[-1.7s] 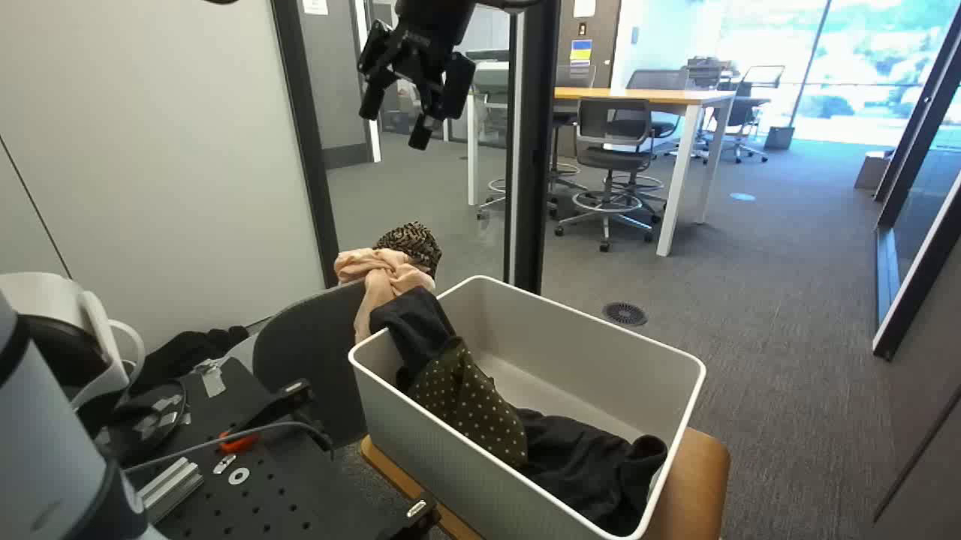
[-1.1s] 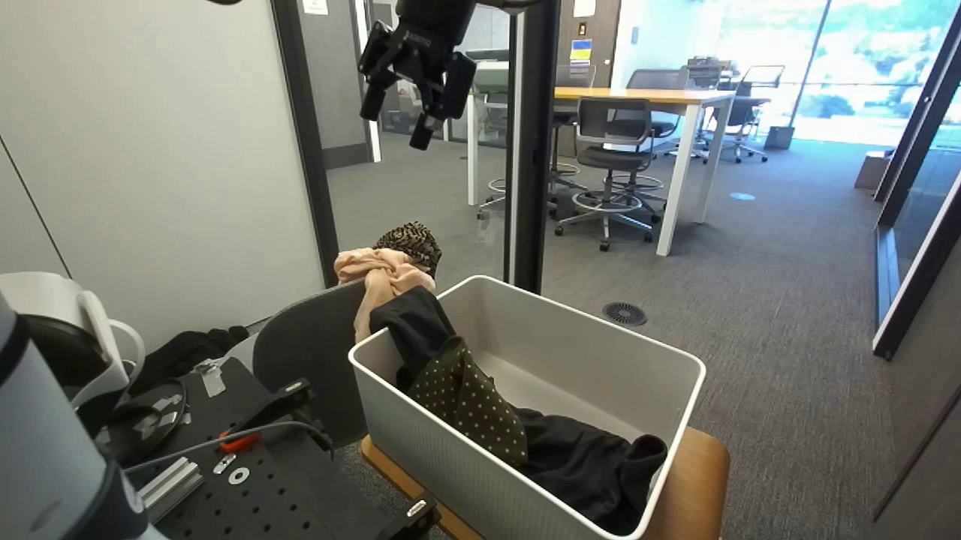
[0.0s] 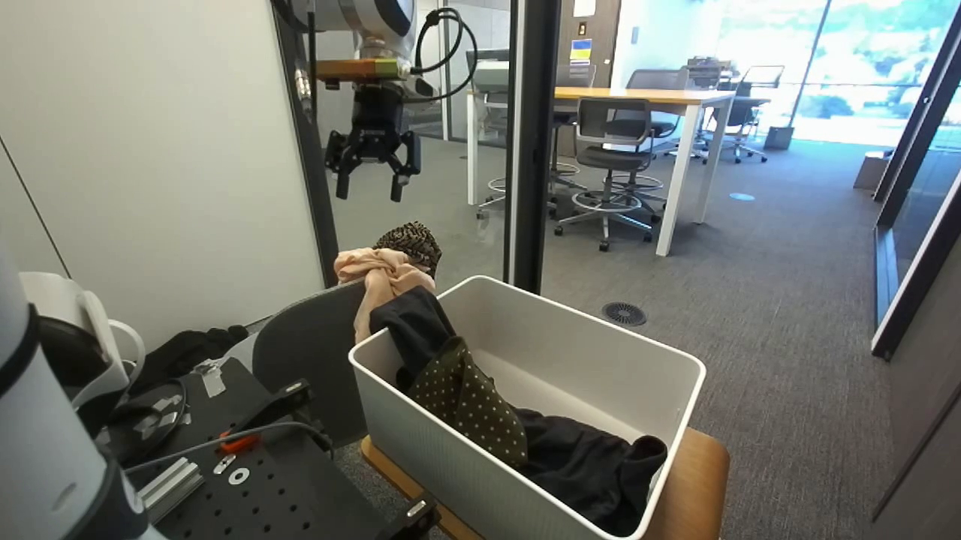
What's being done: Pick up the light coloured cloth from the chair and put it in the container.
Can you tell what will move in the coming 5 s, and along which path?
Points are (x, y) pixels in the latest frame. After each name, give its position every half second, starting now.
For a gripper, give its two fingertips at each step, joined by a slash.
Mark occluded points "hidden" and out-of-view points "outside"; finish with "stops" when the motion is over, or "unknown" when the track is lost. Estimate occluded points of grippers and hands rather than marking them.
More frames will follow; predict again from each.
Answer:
gripper: (396, 201)/(346, 199) (372, 214)/(325, 219) (355, 217)/(311, 223) (362, 229)/(321, 236) (365, 244)/(325, 251) (373, 254)/(334, 260) (378, 259)/(339, 266) (377, 261)/(341, 267) (367, 268)/(354, 270) (362, 271)/(359, 271) (357, 262)/(354, 262)

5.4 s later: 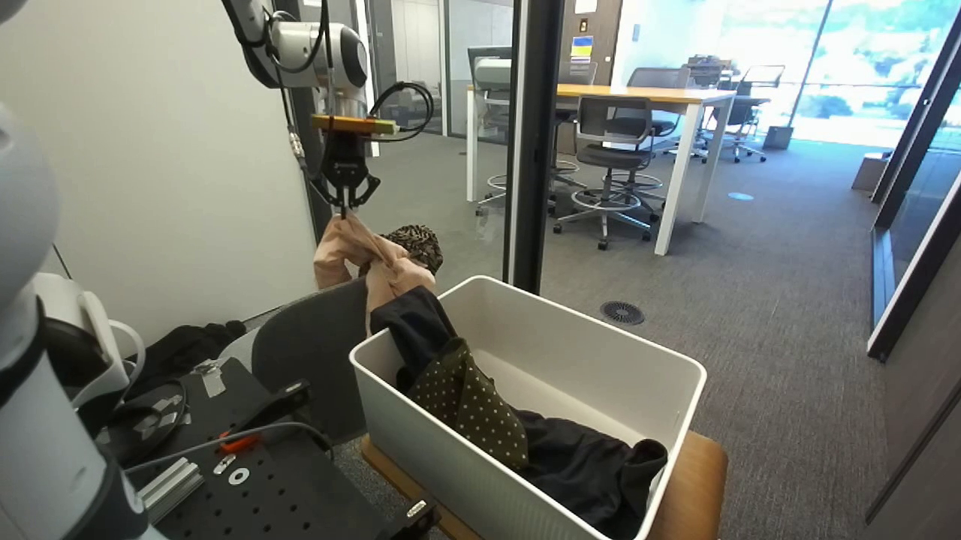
light peach cloth: (374, 273) (376, 246) (404, 197) (437, 170) (438, 153) (490, 277) (520, 375) (517, 410) (517, 423) stops
gripper: (351, 227)/(347, 227) (362, 177)/(358, 176) (400, 117)/(396, 116) (438, 76)/(433, 75) (438, 36)/(432, 36) (500, 164)/(494, 165) (530, 286)/(525, 287) (532, 339)/(528, 339) (532, 354)/(528, 353) (532, 354)/(514, 348) (531, 332)/(491, 317)

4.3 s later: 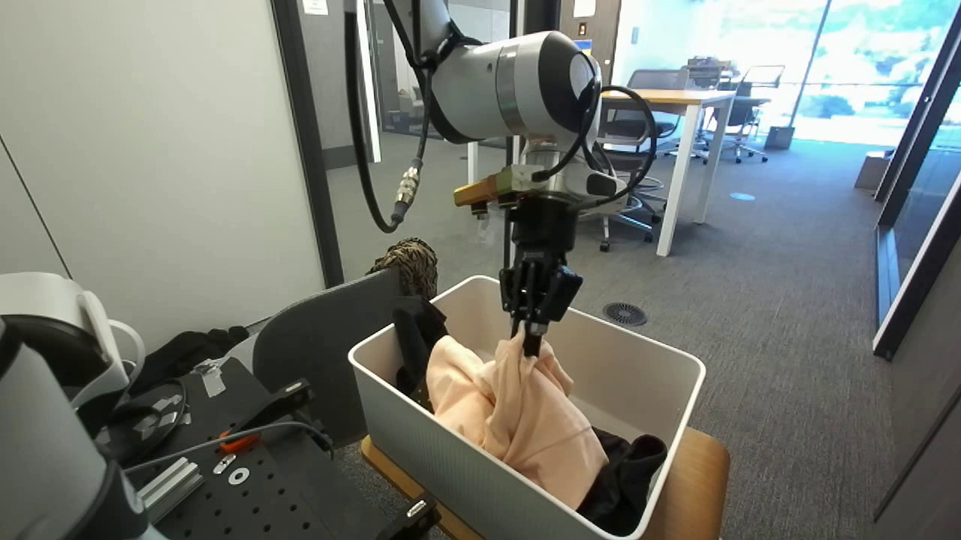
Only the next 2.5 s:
gripper: (532, 355)/(522, 352) (529, 345)/(497, 332) (511, 284)/(464, 275) (453, 190)/(399, 191) (436, 156)/(370, 156) (425, 157)/(358, 156)

